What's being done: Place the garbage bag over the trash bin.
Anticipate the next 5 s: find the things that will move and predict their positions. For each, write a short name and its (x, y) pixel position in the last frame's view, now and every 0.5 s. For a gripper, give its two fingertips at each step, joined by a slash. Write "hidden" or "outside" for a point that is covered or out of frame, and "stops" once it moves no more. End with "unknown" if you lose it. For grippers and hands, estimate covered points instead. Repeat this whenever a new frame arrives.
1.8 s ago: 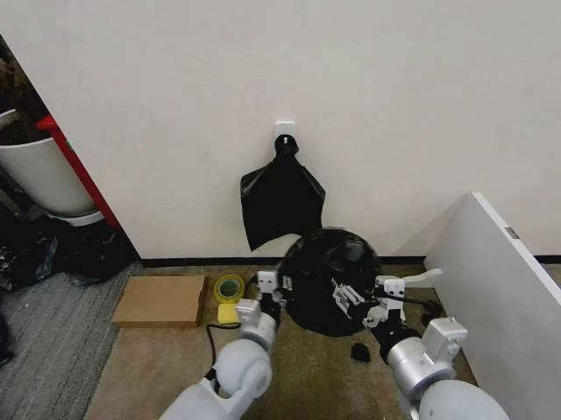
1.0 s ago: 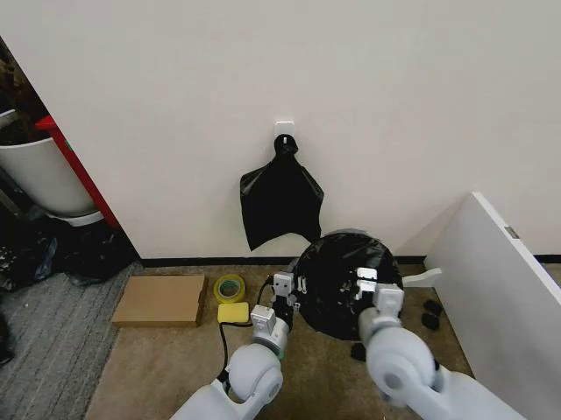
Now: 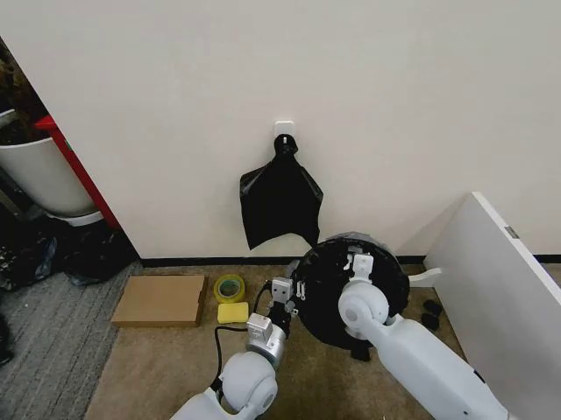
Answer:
black garbage bag: (349, 291) (343, 287) (337, 284) (338, 279) (333, 277) (333, 277) (337, 278) (337, 281) (319, 271) (295, 258) (296, 255)
white trash bin: (348, 289) (343, 285) (337, 282) (338, 276) (334, 275) (334, 275) (337, 276) (338, 279) (320, 270) (298, 259) (298, 256)
robot's left gripper: (304, 267)/(304, 267) (298, 264)/(299, 264) (294, 258)/(295, 258) (293, 253)/(294, 253) (290, 252)/(290, 252) (291, 253)/(291, 254) (293, 253)/(294, 253) (293, 255)/(294, 255) (287, 250)/(287, 250) (258, 245)/(259, 245) (256, 244)/(256, 244)
robot's right gripper: (346, 258)/(346, 258) (347, 263)/(347, 263) (329, 284)/(329, 284) (338, 280)/(338, 280) (333, 295)/(333, 295) (329, 297)/(329, 297) (319, 279)/(319, 279) (324, 263)/(323, 263) (315, 264)/(314, 264) (320, 248)/(298, 257) (337, 255)/(311, 263)

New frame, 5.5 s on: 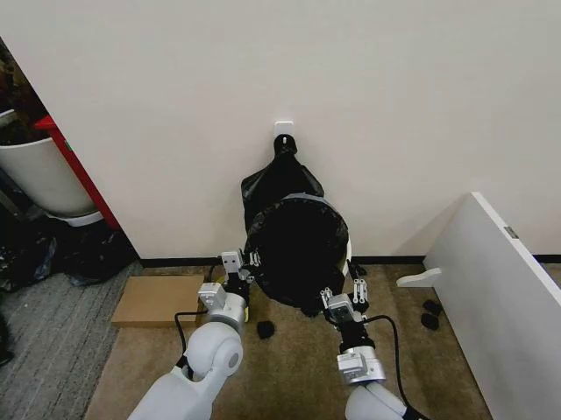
black garbage bag: (296, 252) (297, 251) (297, 250) (298, 249) (299, 252) (300, 254) (299, 257) (302, 271) (304, 281) (307, 286) (309, 291)
white trash bin: (299, 252) (299, 251) (299, 250) (298, 249) (298, 251) (299, 253) (299, 256) (302, 269) (304, 278) (306, 279) (308, 281)
robot's left gripper: (256, 241)/(256, 241) (256, 240)/(257, 240) (255, 241)/(256, 241) (254, 242)/(254, 242) (254, 246)/(255, 246) (252, 245)/(252, 245) (253, 249)/(253, 249) (259, 253)/(259, 253) (265, 258)/(266, 258) stops
robot's right gripper: (346, 263)/(327, 269) (339, 266)/(335, 267) (340, 261)/(339, 261) (342, 262)/(342, 262) (349, 259)/(349, 259) (355, 264)/(350, 264) (387, 244)/(364, 252) (383, 234)/(354, 252) (362, 231)/(335, 249) (369, 237)/(344, 257) (373, 240)/(351, 263)

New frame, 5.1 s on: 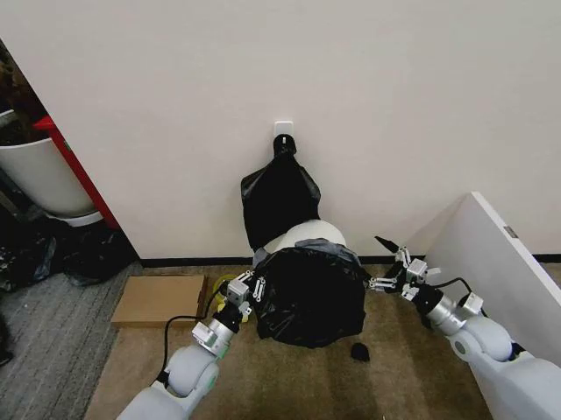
black garbage bag: (309, 292) (308, 288) (300, 264) (300, 262) (294, 263) (292, 256) (295, 257) (300, 257) (301, 262) (300, 290) (290, 307)
white trash bin: (309, 281) (309, 279) (300, 264) (299, 264) (294, 264) (294, 259) (298, 260) (302, 260) (302, 264) (299, 291) (290, 309)
robot's left gripper: (270, 259)/(271, 259) (274, 260)/(275, 261) (259, 245)/(260, 245) (259, 253)/(259, 253) (261, 267)/(261, 267) (256, 260)/(256, 260) (260, 263)/(260, 262) (264, 263)/(264, 263) (264, 264)/(264, 263) (263, 285)/(263, 285) (254, 314)/(254, 314)
robot's right gripper: (374, 239)/(353, 262) (377, 234)/(354, 252) (389, 221)/(364, 238) (378, 239)/(343, 245) (360, 259)/(325, 270) (356, 275)/(323, 296) (346, 279)/(314, 298) (358, 280)/(328, 298) (360, 281)/(336, 308) (379, 245)/(345, 264) (375, 250)/(336, 261)

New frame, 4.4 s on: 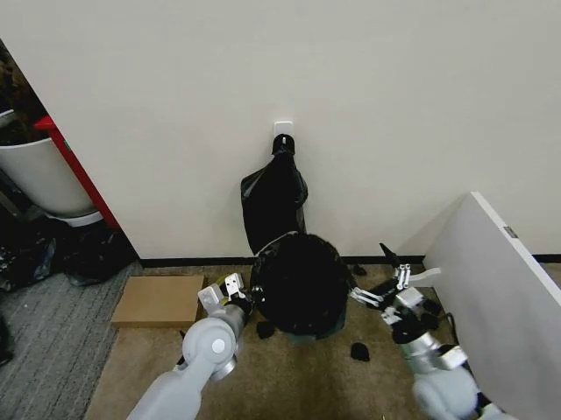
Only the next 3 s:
black garbage bag: (302, 286) (292, 304) (289, 309) (299, 301) stops
white trash bin: (301, 288) (292, 305) (289, 311) (299, 304) stops
robot's left gripper: (265, 281)/(266, 281) (255, 308)/(255, 308) (250, 318)/(255, 316) (242, 302)/(264, 294) (236, 308)/(265, 298) (204, 253)/(242, 251) (173, 250)/(213, 245)
robot's right gripper: (380, 249)/(350, 271) (375, 250)/(336, 261) (376, 252)/(338, 262) (378, 252)/(340, 262) (380, 251)/(342, 260) (414, 241)/(373, 244) (425, 244)/(384, 244)

